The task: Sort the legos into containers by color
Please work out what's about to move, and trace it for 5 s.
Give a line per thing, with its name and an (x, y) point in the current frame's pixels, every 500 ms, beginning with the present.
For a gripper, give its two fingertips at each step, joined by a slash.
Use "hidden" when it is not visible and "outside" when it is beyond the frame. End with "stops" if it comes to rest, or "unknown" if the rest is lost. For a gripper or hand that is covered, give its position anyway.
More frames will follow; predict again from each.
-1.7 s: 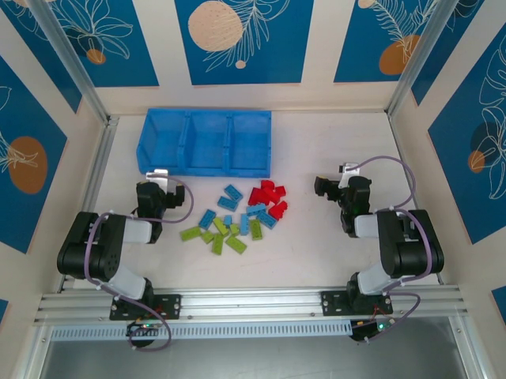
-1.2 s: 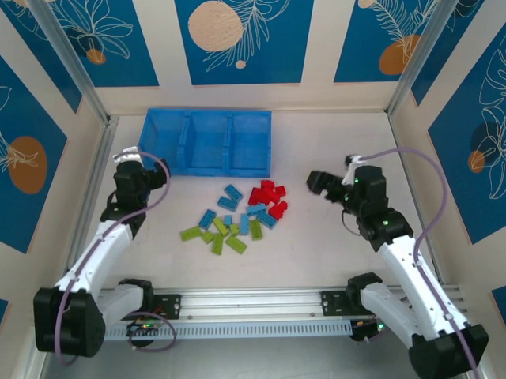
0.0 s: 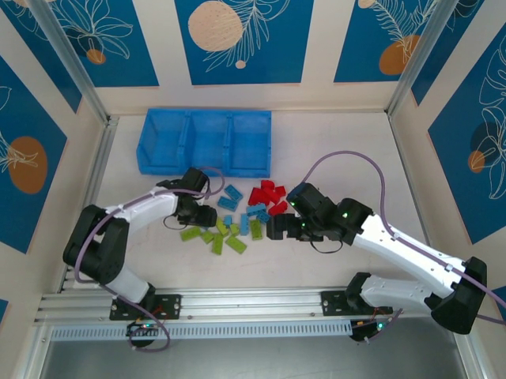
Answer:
long blue lego brick: (206, 220) (189, 187) (173, 154) (170, 147) stops
long red lego brick: (263, 197) (263, 197) (263, 197) (263, 197) (263, 197) hidden hidden hidden hidden (251, 154) (245, 160)
robot's left gripper: (196, 222)/(211, 223) (199, 219)/(207, 220) (180, 161)/(187, 160) (162, 137)/(173, 134) (169, 137)/(182, 133) (184, 183)/(202, 192) (184, 196)/(202, 208) (183, 194)/(202, 207) (168, 188)/(196, 203) (163, 188)/(192, 202) (159, 192)/(188, 199)
robot's right gripper: (272, 230)/(299, 231) (272, 230)/(299, 231) (270, 227)/(297, 227) (277, 226)/(303, 227) (276, 218)/(303, 221) (250, 205)/(270, 190) (249, 202)/(260, 187) (251, 196)/(256, 190) (239, 145)/(246, 141) (243, 142)/(254, 141) (248, 135)/(262, 134)

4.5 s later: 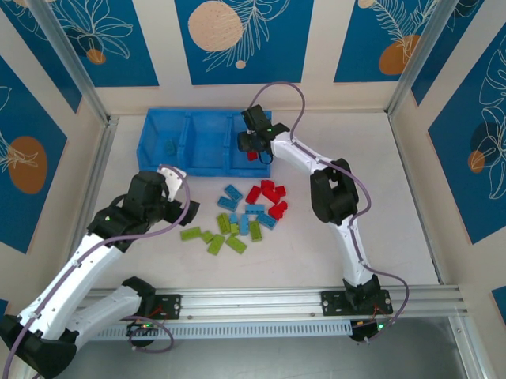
long red lego brick: (251, 154) (245, 160) (243, 163) stops
long green lego brick: (191, 234) (191, 234) (191, 234) (191, 234) hidden hidden hidden hidden (207, 142) stops
robot's left gripper: (163, 188)/(192, 202) (159, 192)/(189, 200) (167, 235)/(195, 226) (176, 237)/(204, 230) (183, 237)/(200, 232) (183, 159)/(199, 154) (191, 136)/(212, 128) (190, 142)/(216, 139) (182, 182)/(207, 200) (184, 191)/(208, 210) (179, 189)/(204, 207)
robot's right gripper: (243, 142)/(254, 141) (248, 135)/(262, 134) (260, 191)/(281, 187) (261, 200)/(284, 195) (258, 203)/(281, 198) (258, 200)/(282, 197) (270, 200)/(295, 198) (285, 198)/(309, 203) (269, 209)/(292, 218) (273, 212)/(286, 220) (262, 196)/(274, 198)

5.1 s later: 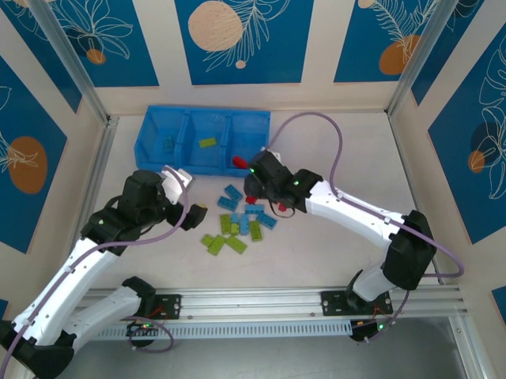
small green lego brick: (207, 240) (207, 240) (207, 240) (207, 240) (207, 240) (198, 243) hidden hidden hidden hidden (200, 146)
robot's left gripper: (176, 187)/(202, 206) (173, 186)/(200, 203) (172, 187)/(200, 202) (189, 222)/(211, 225) (197, 237)/(216, 235) (194, 242)/(207, 241) (187, 210)/(196, 208) (192, 137)/(202, 134) (187, 146)/(205, 141) (211, 195)/(237, 200) (217, 200)/(239, 208)
robot's right gripper: (252, 184)/(264, 184) (239, 143)/(250, 141) (238, 137)/(253, 134) (263, 193)/(283, 186) (265, 209)/(286, 205) (263, 210)/(283, 207) (259, 213)/(280, 209) (260, 216)/(280, 212) (273, 218)/(294, 216) stops

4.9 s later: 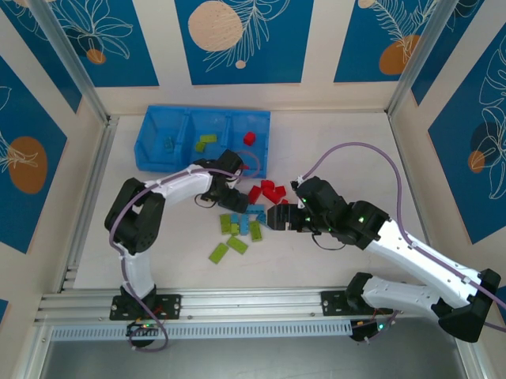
long blue lego brick: (228, 204) (207, 183) (187, 163) (167, 143) hidden (169, 147) stops
long red lego brick: (253, 195) (253, 195) (253, 195) (253, 195) (253, 195) (253, 195) (257, 196) hidden hidden hidden (256, 151)
robot's left gripper: (216, 200)/(240, 208) (219, 201)/(233, 206) (157, 133)/(172, 126) (153, 136)/(172, 125) (169, 133)/(191, 128) (187, 189)/(210, 206) (185, 193)/(208, 211) (178, 191)/(204, 207) (174, 189)/(201, 205) (175, 189)/(202, 204) (190, 189)/(217, 185)
robot's right gripper: (271, 216)/(293, 216) (271, 216)/(293, 216) (270, 216)/(292, 216) (273, 217)/(295, 217) (267, 203)/(290, 207) (247, 190)/(268, 196) (255, 197)/(263, 200) (242, 176)/(250, 177) (243, 145)/(250, 145) (239, 139)/(252, 138) (267, 183)/(291, 179)

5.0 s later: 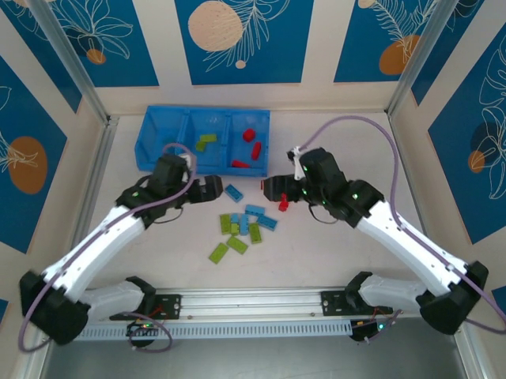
long blue lego brick: (233, 193) hidden hidden hidden hidden (161, 145) stops
small red lego brick: (283, 205) (283, 205) (283, 205) (283, 205) (283, 205) (283, 205) (283, 205) hidden hidden (247, 152) (240, 155)
robot's left gripper: (191, 189)/(218, 185) (220, 199)/(245, 192) (226, 199)/(236, 198) (202, 170)/(210, 167) (164, 132)/(170, 129) (156, 139)/(171, 130) (186, 178)/(203, 183) (193, 194)/(214, 209) (183, 192)/(207, 208) stops
robot's right gripper: (267, 184)/(292, 180) (275, 187)/(302, 184) (278, 189)/(304, 187) (274, 192)/(300, 189) (273, 191)/(299, 190) (270, 191)/(296, 191) (271, 198)/(297, 203) (281, 204)/(287, 206) (251, 177)/(256, 176) (237, 144)/(244, 143) (235, 140)/(246, 137)

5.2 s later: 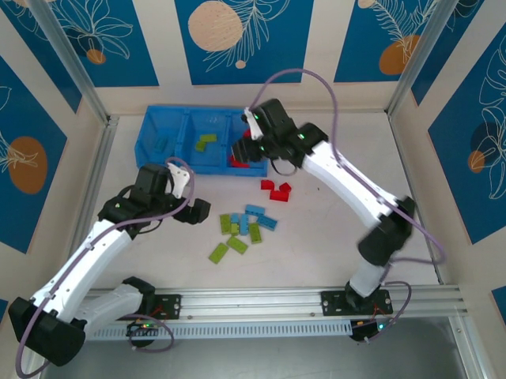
long green lego brick: (225, 224) (225, 224) (225, 224) (221, 225) (213, 227) (203, 228) hidden (211, 150) stops
robot's left gripper: (180, 196)/(206, 206) (207, 224)/(228, 221) (211, 231)/(230, 228) (211, 225)/(222, 224) (196, 225)/(219, 224) (202, 229)/(209, 229) (198, 154)/(205, 153) (194, 134)/(209, 131) (191, 154)/(208, 160) (182, 197)/(202, 212) (180, 195)/(204, 214)
robot's right gripper: (237, 152)/(251, 148) (256, 196)/(273, 190) (255, 193)/(273, 188) (255, 193)/(274, 189) (252, 195)/(271, 190) (251, 198)/(270, 194) (250, 196)/(268, 192) (260, 203)/(278, 200) (256, 212)/(276, 207) (253, 205)/(272, 196) (254, 185)/(275, 181)

